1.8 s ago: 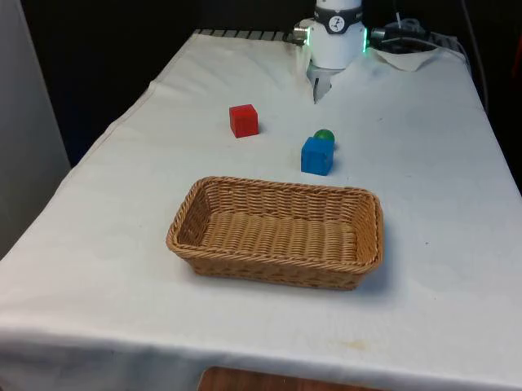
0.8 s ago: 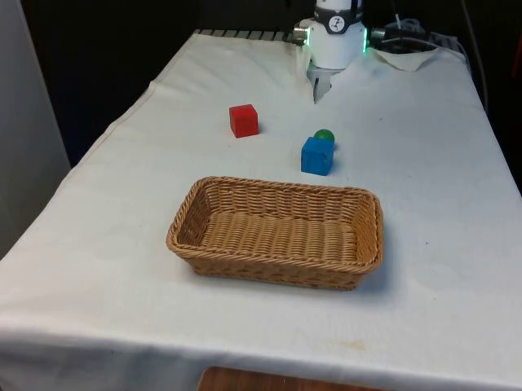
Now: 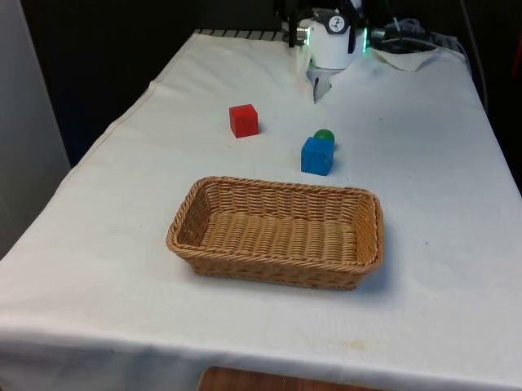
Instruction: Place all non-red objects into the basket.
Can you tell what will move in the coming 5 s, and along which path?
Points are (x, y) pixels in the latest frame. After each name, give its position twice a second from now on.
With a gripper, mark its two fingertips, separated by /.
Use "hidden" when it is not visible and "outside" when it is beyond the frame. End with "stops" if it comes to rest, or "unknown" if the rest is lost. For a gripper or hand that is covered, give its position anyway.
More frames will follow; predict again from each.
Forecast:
blue cube: (317, 156) (317, 156) (317, 156) (317, 156) (317, 156) (317, 156) (317, 156) (319, 146) (321, 129) (323, 117) (324, 126)
black two-finger gripper: (291, 46)/(350, 52) (283, 70)/(338, 77) (286, 93)/(339, 100) (291, 113)/(343, 120) (292, 128)/(342, 135) (292, 140)/(341, 148) (299, 151)/(336, 157) (304, 144)/(334, 149) (305, 127)/(337, 131) (307, 115)/(340, 119) (306, 124)/(342, 128)

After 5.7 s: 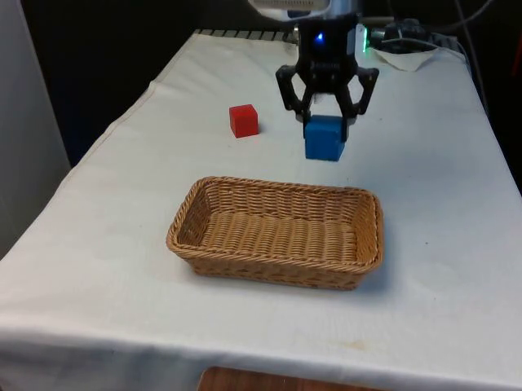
blue cube: (325, 138) (315, 176) (308, 205) (306, 220) stops
black two-finger gripper: (306, 137)/(344, 141) (296, 174)/(335, 179) (289, 200)/(330, 206) (285, 204)/(334, 211) (279, 190)/(340, 197) (279, 153)/(343, 160) (282, 108)/(347, 111) (286, 68)/(352, 68) (289, 50)/(352, 48) (290, 45)/(350, 46) (297, 55)/(353, 54)

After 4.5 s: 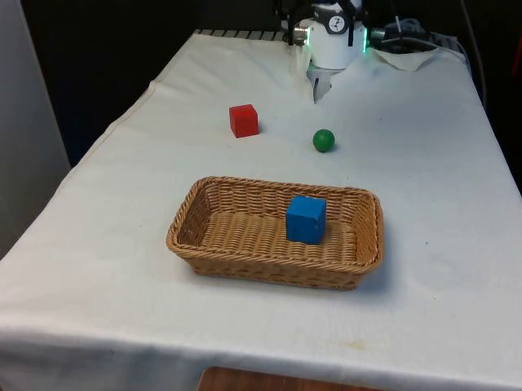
green ball: (324, 140) (324, 140) (324, 140) (324, 140) (324, 140) (324, 140) (324, 140) (311, 138) (312, 133) (317, 107) (316, 88)
black two-finger gripper: (290, 45)/(350, 46) (297, 55)/(353, 54) (300, 74)/(353, 72) (304, 98)/(354, 98) (304, 116)/(353, 117) (299, 128)/(347, 131) (290, 138)/(336, 143) (299, 147)/(323, 150) (299, 141)/(324, 144) (304, 118)/(330, 119) (303, 101)/(330, 100)

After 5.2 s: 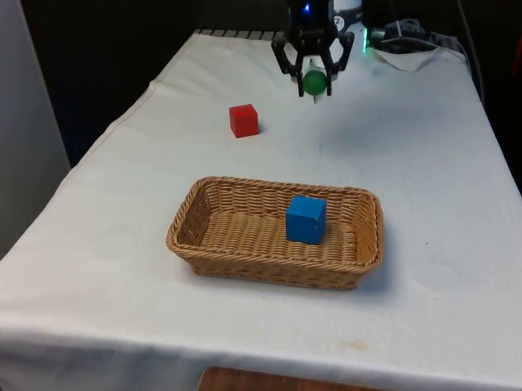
green ball: (315, 82) (312, 81) (306, 91) (295, 111) (275, 143) (260, 167) (246, 192) (233, 211) (226, 209) (236, 207) (234, 207)
black two-finger gripper: (301, 95)/(329, 95) (298, 94)/(327, 93) (292, 104)/(323, 104) (279, 124)/(312, 125) (259, 156)/(292, 157) (245, 179)/(277, 182) (231, 203)/(262, 207) (217, 221)/(253, 226) (206, 216)/(265, 222) (209, 187)/(268, 191) (227, 149)/(289, 152)

